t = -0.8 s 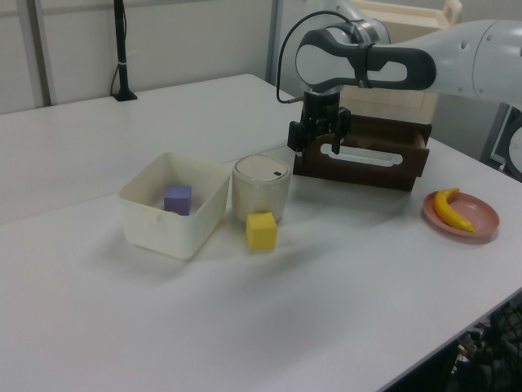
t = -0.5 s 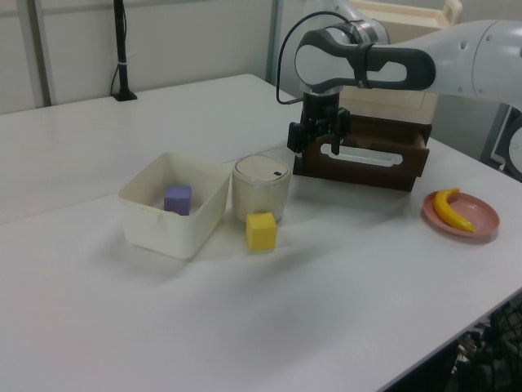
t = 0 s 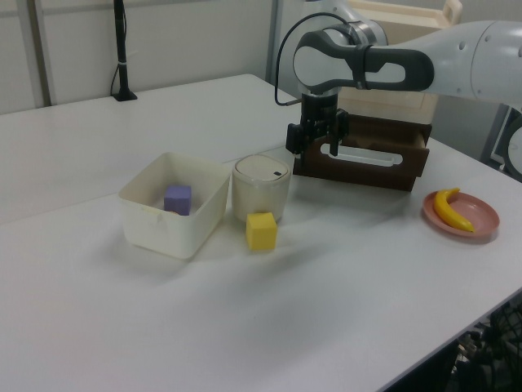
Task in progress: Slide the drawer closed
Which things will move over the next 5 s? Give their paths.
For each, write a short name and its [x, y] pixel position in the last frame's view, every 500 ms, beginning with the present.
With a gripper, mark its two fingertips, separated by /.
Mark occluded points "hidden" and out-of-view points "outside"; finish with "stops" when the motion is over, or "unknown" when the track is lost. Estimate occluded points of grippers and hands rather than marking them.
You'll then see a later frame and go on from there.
gripper: [333, 155]/[303, 166] [333, 155]/[302, 166] [327, 157]/[297, 169] [323, 158]/[292, 170] [323, 159]/[298, 169] [342, 157]/[331, 160] [358, 150]/[352, 150] [352, 156]/[346, 155] [351, 154]/[345, 154] [358, 140]/[352, 139] [359, 131]/[353, 130]

